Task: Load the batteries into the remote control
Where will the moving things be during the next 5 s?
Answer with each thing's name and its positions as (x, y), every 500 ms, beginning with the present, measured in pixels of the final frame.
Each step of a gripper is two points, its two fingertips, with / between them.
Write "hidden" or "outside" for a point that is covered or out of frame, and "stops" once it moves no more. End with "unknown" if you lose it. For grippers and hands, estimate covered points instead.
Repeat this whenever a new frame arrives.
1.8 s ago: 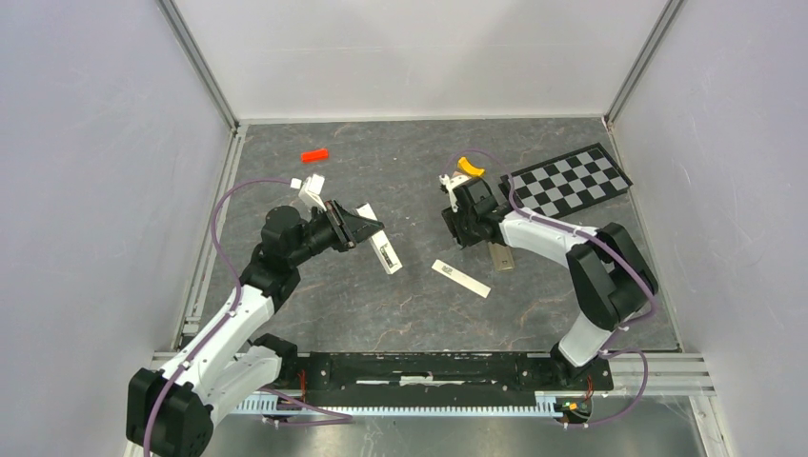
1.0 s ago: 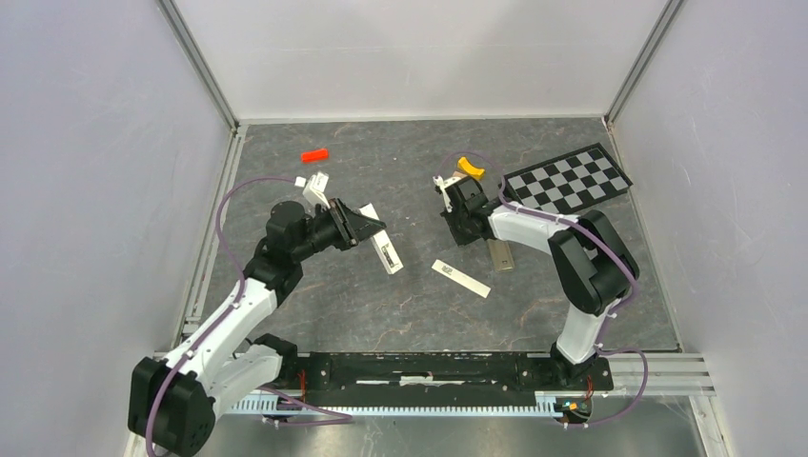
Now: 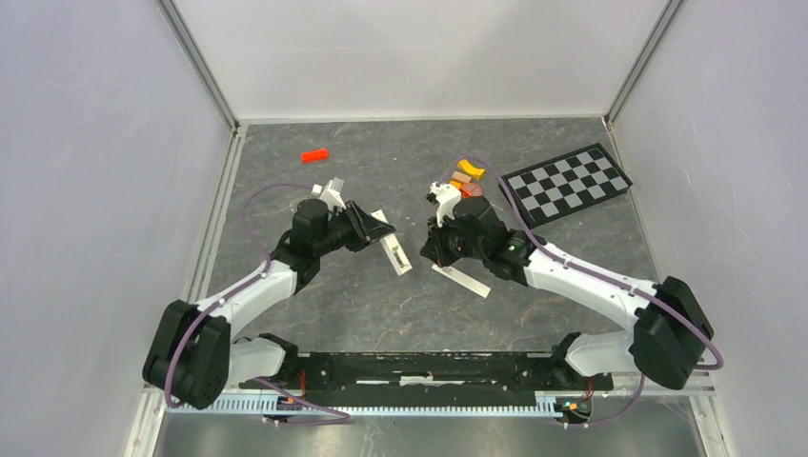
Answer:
white remote control: (391, 242) (334, 218) (274, 231) (260, 230) (282, 224) (303, 219) (349, 233) (343, 235) stops
robot's left gripper: (388, 230)/(392, 227) (321, 198)/(326, 194) (258, 227)/(264, 223) (243, 223)/(248, 218) (245, 218)/(250, 213) (296, 211)/(301, 207) (353, 226)/(358, 223) (347, 226)/(367, 216) (298, 228)/(328, 219) (245, 216)/(267, 207) (220, 223)/(240, 221)
robot's right gripper: (422, 251)/(422, 251) (416, 251)/(421, 249) (420, 256)/(425, 254) (432, 259)/(436, 257) (434, 259)/(439, 257) (435, 260)/(440, 258) (438, 260)/(443, 258) (445, 260)/(450, 258) (456, 259)/(461, 257) (461, 257)/(465, 256) (458, 251)/(458, 251)

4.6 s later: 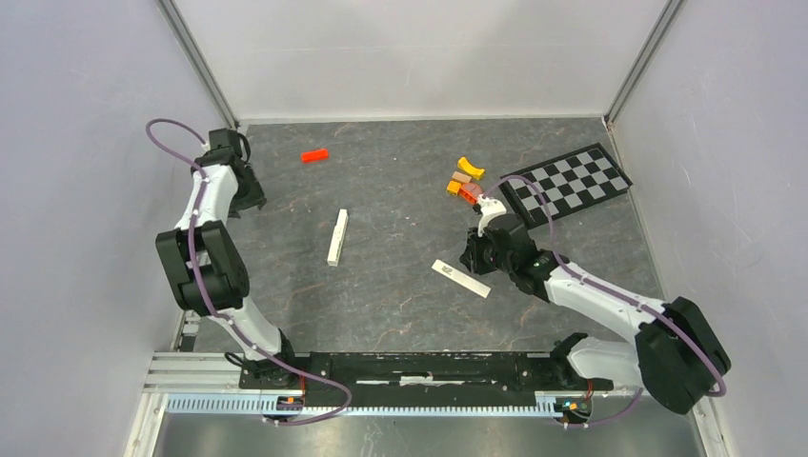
robot's left gripper: (241, 216)/(259, 208) (218, 223)/(239, 221) (207, 224)/(227, 224) (202, 224)/(218, 226) (208, 235)/(216, 237) (205, 240)/(214, 242) (210, 235)/(217, 236) stops
robot's right gripper: (462, 258)/(465, 257) (458, 252)/(458, 252) (461, 254)/(461, 254) (468, 257)/(468, 257) (472, 255)/(472, 255) (478, 256)/(478, 256) (480, 256)/(480, 256) stops

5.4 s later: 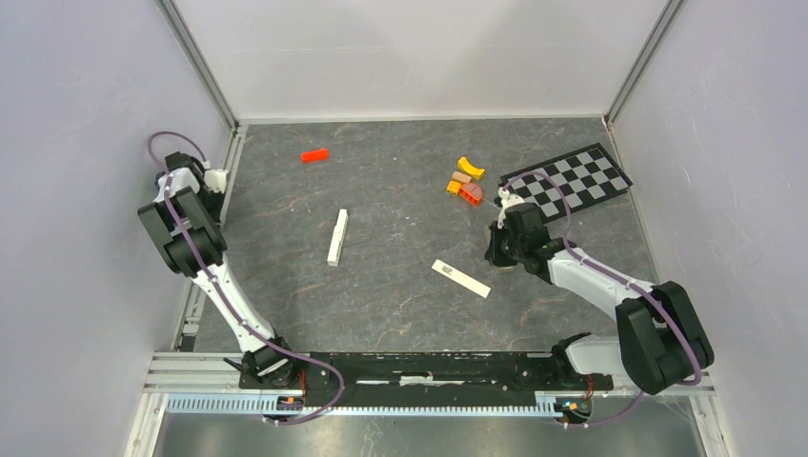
white remote control: (338, 237) (338, 237) (338, 237) (338, 237) (338, 237) (338, 237) (338, 237) (338, 237) (338, 237) (339, 237) (354, 231)
robot's left gripper: (217, 232)/(217, 232) (214, 225)/(215, 225) (240, 203)/(240, 203) (341, 196)/(341, 196) (403, 255)/(403, 255) (400, 266)/(419, 269) (394, 236)/(428, 241) (323, 199)/(355, 194) (328, 225)/(355, 223) (337, 231)/(346, 231) (356, 220)/(363, 219)
robot's right gripper: (487, 255)/(487, 255) (488, 256)/(488, 256) (489, 256)/(489, 256) (492, 258)/(492, 258) (496, 255)/(496, 255) (500, 256)/(500, 256) (500, 258)/(503, 258) (492, 247)/(505, 246) (487, 251)/(501, 249) (486, 252)/(496, 251) (475, 258)/(482, 258)

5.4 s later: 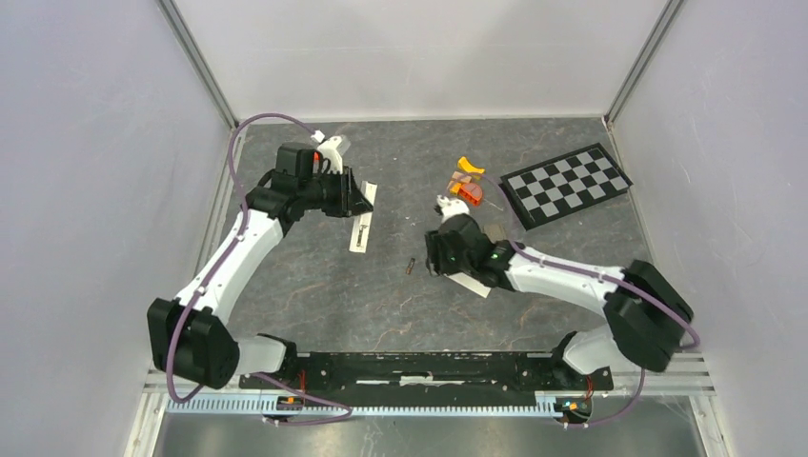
white remote control: (364, 217) (360, 223) (349, 218) (358, 230) (371, 244) (384, 257) (388, 255) (391, 254) (391, 255) (393, 254) (393, 247)
robot's left gripper: (366, 207)/(371, 208) (362, 211)/(367, 213) (348, 205)/(354, 206) (346, 205)/(352, 206) (356, 222)/(362, 222) (383, 248)/(387, 245) (389, 243)/(392, 241) (390, 245)/(393, 242) (391, 245)/(394, 242) (390, 245)/(393, 241) (391, 237)/(393, 233)
robot's right gripper: (428, 263)/(447, 257) (411, 257)/(425, 255) (405, 259)/(417, 258) (410, 263)/(415, 263) (420, 270)/(421, 269) (422, 267)/(423, 267) (404, 268)/(405, 267) (401, 268)/(403, 268) (400, 268)/(404, 267) (399, 265)/(409, 263) (394, 254)/(412, 253)

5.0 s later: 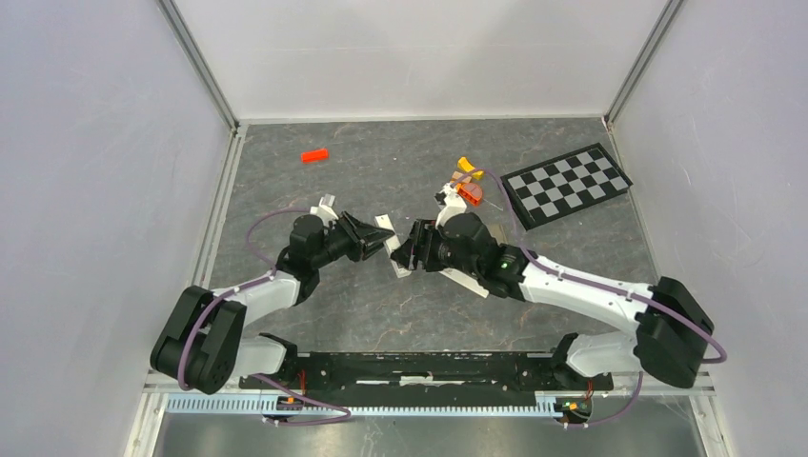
white remote control: (393, 246) (393, 231) (390, 226) (389, 226) (388, 226) (388, 226) (388, 228) (388, 230) (387, 231) (385, 230) (394, 221)
small dark battery: (400, 259) (403, 244) (399, 237) (398, 238) (397, 239) (396, 241) (396, 243) (396, 245) (395, 246) hidden hidden
robot's left gripper: (391, 237)/(393, 233) (391, 222)/(391, 217) (390, 217)/(388, 212) (389, 216)/(388, 211) (389, 217)/(388, 212) (387, 217)/(387, 213) (389, 217)/(389, 214) (390, 221)/(391, 219) (383, 220)/(385, 217) (381, 220)/(384, 217) (375, 225)/(384, 213)
robot's right gripper: (394, 254)/(413, 252) (409, 258)/(425, 262) (404, 243)/(409, 248) (400, 241)/(404, 248) (398, 242)/(401, 248) (397, 247)/(398, 251) (396, 250)/(405, 261) (399, 244)/(414, 241) (369, 234)/(398, 217) (376, 243)/(396, 228) (386, 236)/(394, 229)

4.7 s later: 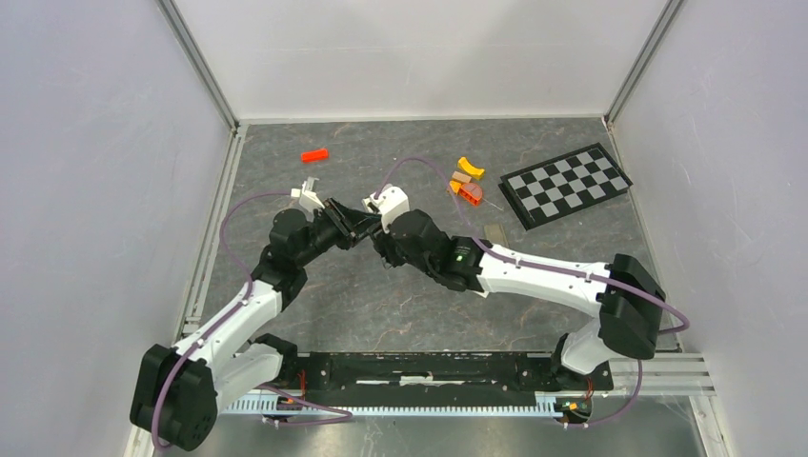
white remote control: (384, 230) (399, 217) (404, 242) (403, 252) (401, 256) stops
robot's left gripper: (381, 220)/(383, 217) (363, 227)/(378, 213) (343, 238)/(365, 222) (340, 247)/(362, 230) (334, 248)/(357, 230) (334, 248)/(357, 230) (334, 244)/(359, 233) (364, 269)/(385, 264) (389, 285)/(409, 279) (405, 284)/(421, 277) (420, 281)/(429, 276)
robot's right gripper: (377, 243)/(390, 233) (403, 230)/(411, 223) (414, 251)/(415, 241) (412, 265)/(412, 256) (408, 265)/(408, 254) (410, 273)/(411, 250) (430, 248)/(440, 239) (448, 258)/(452, 256) (450, 277)/(456, 273) (477, 272)/(499, 271) (482, 286)/(495, 287)

